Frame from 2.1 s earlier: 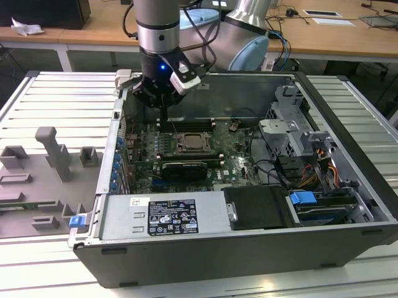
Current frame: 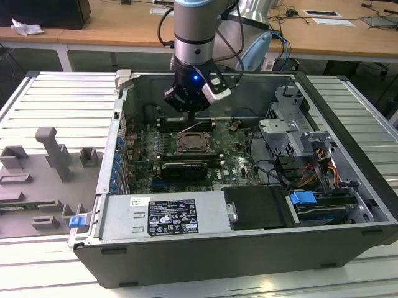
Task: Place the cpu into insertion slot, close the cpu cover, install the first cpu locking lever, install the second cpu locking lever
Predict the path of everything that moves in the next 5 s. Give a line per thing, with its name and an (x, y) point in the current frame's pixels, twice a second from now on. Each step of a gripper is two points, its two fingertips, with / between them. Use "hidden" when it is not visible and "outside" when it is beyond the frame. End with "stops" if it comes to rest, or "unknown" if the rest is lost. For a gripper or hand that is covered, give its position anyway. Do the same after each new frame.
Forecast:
gripper: (191, 123)/(191, 123) (193, 126)/(192, 126) (195, 126)/(195, 126) (196, 128)/(196, 128) (198, 129)/(197, 129) (198, 130)/(197, 130) (198, 131)/(197, 131) (198, 132)/(197, 132) (198, 132)/(198, 132) (198, 131)/(198, 131) (199, 129)/(198, 129)

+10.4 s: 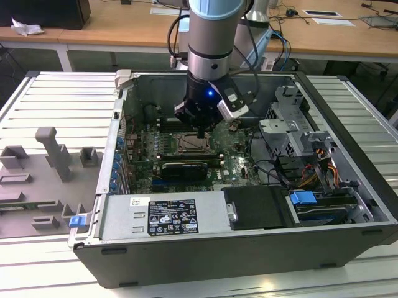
second metal CPU locking lever: (193, 144) (193, 144) (193, 144) (193, 145) (193, 147) (193, 149) (193, 150) stops
gripper: (201, 138)/(200, 138) (201, 141)/(201, 141) (201, 144)/(200, 144) (195, 145)/(195, 145) (190, 146)/(190, 146) (188, 149)/(188, 149) (186, 150)/(186, 150) (184, 150)/(184, 150) (183, 152)/(182, 152) (178, 152)/(178, 152) (177, 152)/(176, 152)

